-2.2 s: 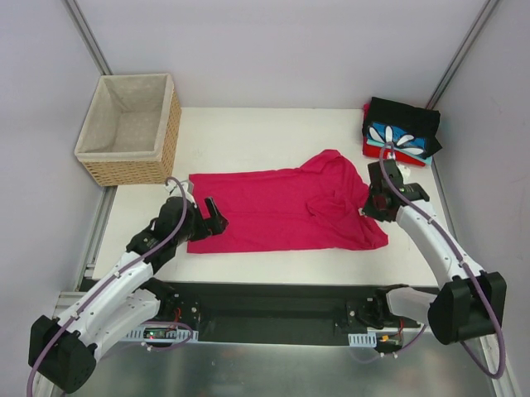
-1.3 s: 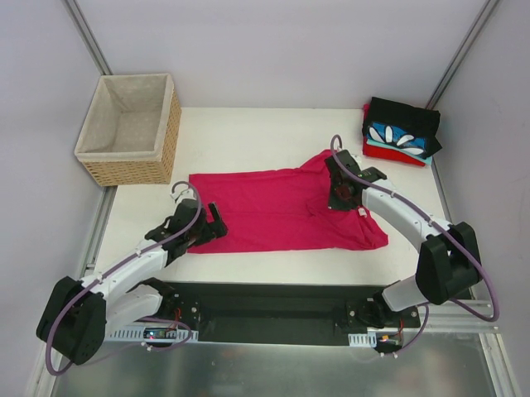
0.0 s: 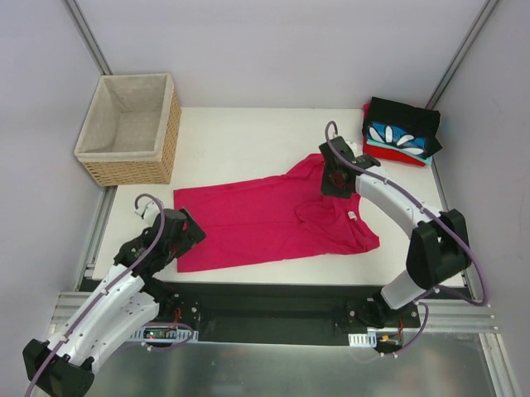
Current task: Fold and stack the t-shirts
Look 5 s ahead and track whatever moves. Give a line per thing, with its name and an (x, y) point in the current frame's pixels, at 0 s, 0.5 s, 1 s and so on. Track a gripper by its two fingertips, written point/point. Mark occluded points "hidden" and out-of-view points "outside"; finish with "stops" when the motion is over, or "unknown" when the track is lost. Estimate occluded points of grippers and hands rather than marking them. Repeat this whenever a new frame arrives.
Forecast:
magenta t-shirt: (278, 218) (278, 218) (278, 218) (282, 219) (291, 219) stops
robot's left gripper: (178, 248)/(202, 232) (171, 229)/(197, 214) (169, 228)/(196, 213) (168, 228)/(196, 213) (169, 227)/(196, 213) (181, 211)/(209, 200) (191, 204)/(218, 193) (191, 203)/(218, 192) (189, 203)/(216, 192) (189, 206)/(216, 195) (189, 202)/(215, 190)
robot's right gripper: (327, 194)/(337, 195) (334, 171)/(334, 171) (338, 171)/(338, 171) (350, 184)/(350, 184) (371, 196)/(371, 196) (353, 170)/(368, 176) (351, 175)/(362, 179) (362, 171)/(372, 175) (358, 169)/(367, 174) (355, 170)/(362, 174) (356, 174)/(356, 174)

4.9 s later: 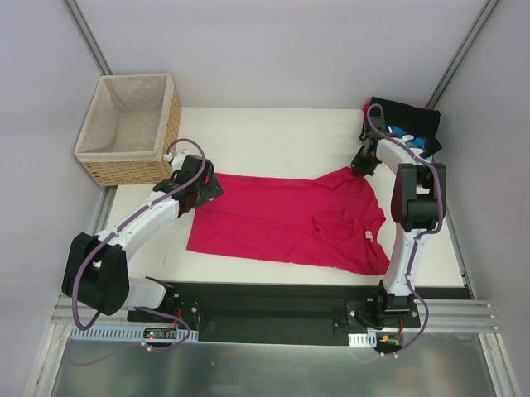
magenta t-shirt: (292, 221) (292, 221) (292, 221) (292, 221) (292, 221) (292, 221) (292, 221) (293, 224) (295, 231) (295, 235) (295, 236)
robot's left gripper: (189, 203)/(215, 191) (187, 184)/(207, 173) (196, 173)/(210, 164) (197, 174)/(210, 166) (201, 174)/(208, 170) (206, 171)/(206, 171) (207, 172)/(208, 172) (201, 177)/(201, 177) (194, 193)/(195, 193) (191, 203)/(191, 202) (190, 204)/(191, 204)
robot's right gripper: (356, 174)/(356, 174) (353, 172)/(353, 172) (349, 169)/(349, 169) (349, 169)/(349, 169) (349, 169)/(349, 169) (349, 169)/(349, 169) (350, 169)/(350, 169) (362, 171)/(362, 171) (379, 198)/(379, 198) (375, 223)/(375, 223) (379, 238)/(379, 238)

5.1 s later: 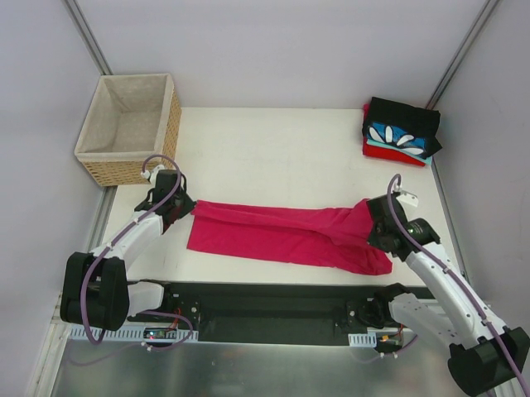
robot's left gripper: (191, 204)/(191, 204) (192, 204)/(192, 204) (191, 206)/(194, 204) (182, 213)/(192, 206) (194, 206)/(204, 200) (203, 194)/(212, 188) (210, 198)/(218, 193) (213, 209)/(221, 204) (215, 207)/(222, 202) (209, 210)/(217, 205) (206, 210)/(213, 205)
robot's right gripper: (378, 241)/(378, 241) (375, 255)/(375, 255) (365, 250)/(381, 257) (359, 221)/(378, 228) (354, 211)/(371, 218) (363, 207)/(378, 213) (366, 210)/(381, 216) (371, 210)/(385, 216) (378, 214)/(392, 221) (383, 228)/(397, 233) (386, 219)/(400, 227)

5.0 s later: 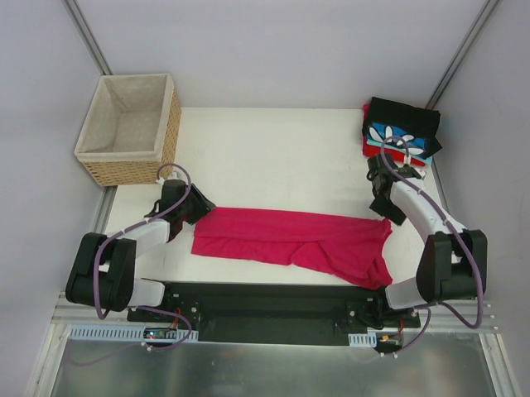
magenta t-shirt: (299, 241) (299, 241) (299, 241) (299, 241) (298, 236) (288, 220) (281, 208) (281, 208) (281, 208) (281, 208) (285, 208)
robot's left gripper: (206, 210)/(213, 204) (212, 197)/(221, 191) (212, 201)/(228, 191) (215, 203)/(231, 194) (215, 205)/(231, 195) (215, 207)/(231, 197) (212, 207)/(228, 196) (209, 206)/(226, 195) (212, 223)/(228, 212) (216, 242)/(231, 231) (225, 251)/(242, 241)
robot's right gripper: (385, 215)/(399, 223) (356, 216)/(373, 222) (344, 209)/(358, 217) (351, 217)/(364, 227) (349, 217)/(361, 228) (318, 174)/(331, 180) (289, 158)/(302, 162) (305, 155)/(321, 159) (293, 187)/(309, 189) (298, 193)/(314, 195) (300, 195)/(317, 197)

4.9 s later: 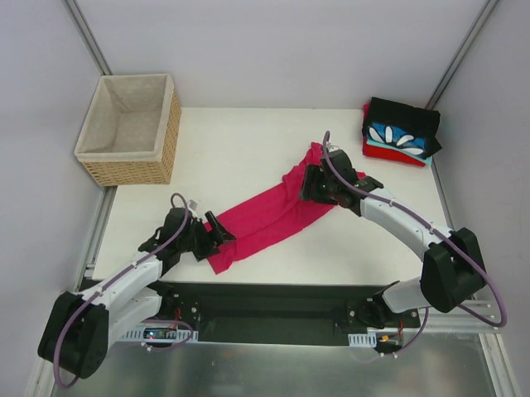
magenta t-shirt: (283, 208) (294, 208) (296, 209) (296, 210) (296, 210) (294, 200) (290, 196) (287, 196) stops
robot's left gripper: (219, 250)/(234, 239) (254, 256)/(273, 251) (284, 264)/(305, 265) (279, 235)/(301, 238) (250, 227)/(273, 226) (240, 221)/(262, 218) (235, 220)/(258, 216) (233, 222)/(255, 218) (230, 223)/(251, 218) (250, 244)/(269, 240) (264, 239)/(281, 237)
robot's right gripper: (300, 195)/(316, 197) (305, 195)/(322, 197) (323, 190)/(340, 193) (315, 164)/(330, 169) (309, 162)/(322, 168) (297, 142)/(309, 150) (277, 124)/(291, 137) (266, 127)/(280, 139) (272, 159)/(293, 164) (288, 237)/(312, 238) (283, 241)/(308, 241)

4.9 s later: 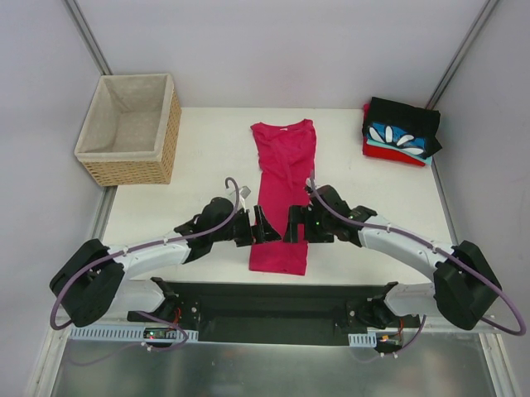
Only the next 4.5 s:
robot's left gripper: (264, 239)/(281, 237) (262, 212)/(280, 209) (256, 191)/(272, 184) (252, 193)/(268, 186) (250, 193)/(266, 185) (248, 193)/(264, 186) (248, 193)/(263, 185) (245, 193)/(261, 185) (229, 221)/(247, 214) (234, 245)/(251, 238)
robot's right gripper: (284, 240)/(308, 240) (288, 203)/(314, 206) (280, 156)/(301, 164) (267, 123)/(283, 132) (260, 130)/(274, 141) (261, 131)/(273, 143) (264, 119)/(274, 134) (266, 131)/(280, 142) (298, 194)/(322, 197) (306, 249)/(331, 252)

